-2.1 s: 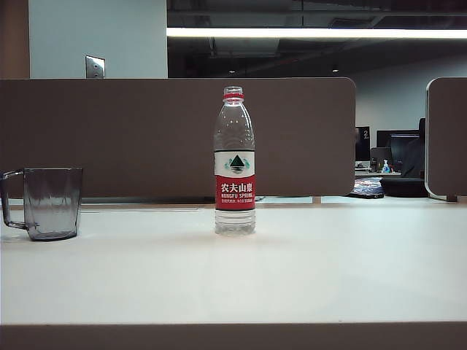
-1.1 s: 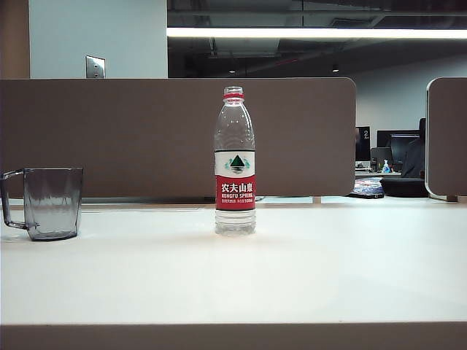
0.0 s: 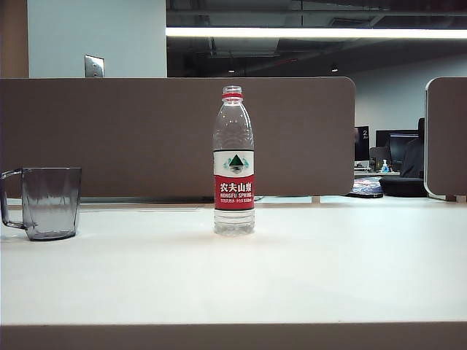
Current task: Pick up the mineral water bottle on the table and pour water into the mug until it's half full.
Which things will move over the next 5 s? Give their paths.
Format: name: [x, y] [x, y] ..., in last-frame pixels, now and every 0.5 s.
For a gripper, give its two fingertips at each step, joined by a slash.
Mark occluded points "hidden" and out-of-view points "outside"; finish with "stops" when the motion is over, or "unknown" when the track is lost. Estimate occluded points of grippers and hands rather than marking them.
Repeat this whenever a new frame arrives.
clear water bottle with red and white label: [234, 163] [234, 163] [234, 163] [234, 163] [233, 163] [232, 163] [220, 156] [171, 135] [138, 137] [121, 145] [126, 154]
robot's right gripper: outside [362, 64]/[397, 90] [270, 153]/[301, 158] [240, 169]/[269, 169] [213, 171]/[243, 171] [211, 177]/[242, 177] [214, 175]/[236, 176] [156, 154]/[179, 147] [138, 163]/[157, 145] [123, 175]/[139, 151] [130, 176]/[143, 149]

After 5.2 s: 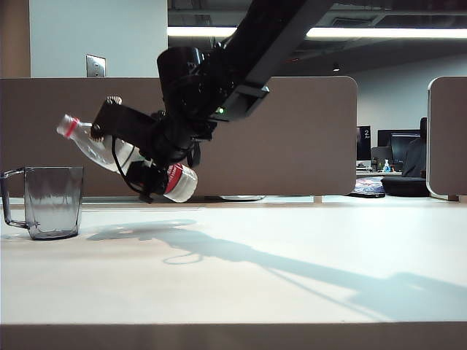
clear water bottle with red and white label: [128, 157] [131, 161] [134, 160] [138, 158] [140, 157] [140, 154] [138, 149] [137, 148] [135, 149] [134, 147] [134, 143]
robot's right gripper: [135, 181]/[146, 154] [140, 183]/[146, 154] [147, 179]/[151, 149] [151, 177]/[152, 148] [155, 177]/[154, 147] [153, 173]/[152, 143] [150, 163]/[149, 134] [149, 166]/[147, 136] [148, 166]/[145, 136] [148, 164]/[144, 134] [146, 157]/[142, 128]

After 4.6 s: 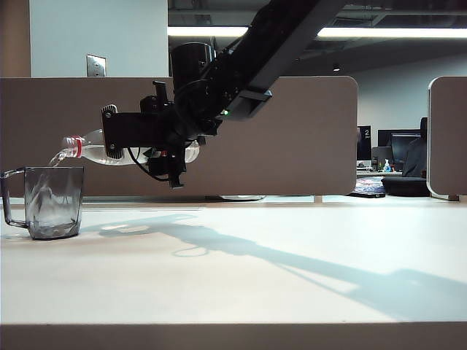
clear water bottle with red and white label: [134, 145] [134, 143] [133, 143] [133, 143] [133, 142] [133, 141] [133, 140] [131, 138] [131, 136] [141, 124] [152, 115]
robot's right gripper: [147, 161]/[143, 131] [147, 159]/[143, 129] [147, 159]/[143, 129] [148, 158]/[142, 129] [148, 156]/[142, 127] [148, 155]/[142, 126] [148, 155]/[142, 125] [142, 158]/[143, 128] [134, 161]/[147, 136] [129, 142]/[154, 130] [138, 125]/[166, 124]

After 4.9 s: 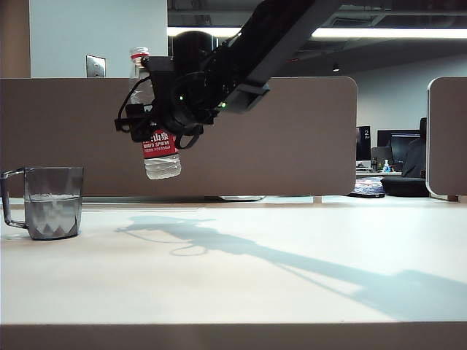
clear water bottle with red and white label: [152, 115] [154, 115] [157, 115] [184, 111] [218, 121] [246, 146] [249, 151] [249, 160] stops
robot's right gripper: [137, 129]/[166, 126] [133, 123]/[162, 123] [137, 125]/[165, 127] [152, 120]/[178, 124] [205, 131]/[230, 137] [228, 164]/[255, 168] [226, 164]/[258, 166] [225, 164]/[261, 165] [242, 156]/[284, 158] [302, 95]/[323, 103] [363, 60]/[364, 61]

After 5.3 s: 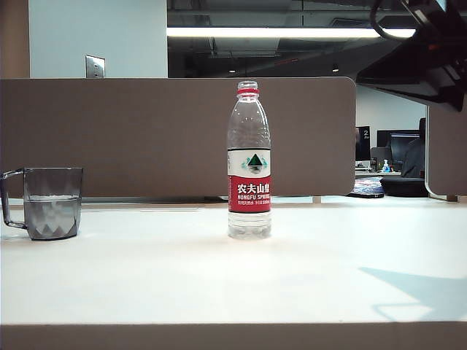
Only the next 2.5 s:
robot's right gripper: [363, 75]/[363, 75] outside outside outside stops

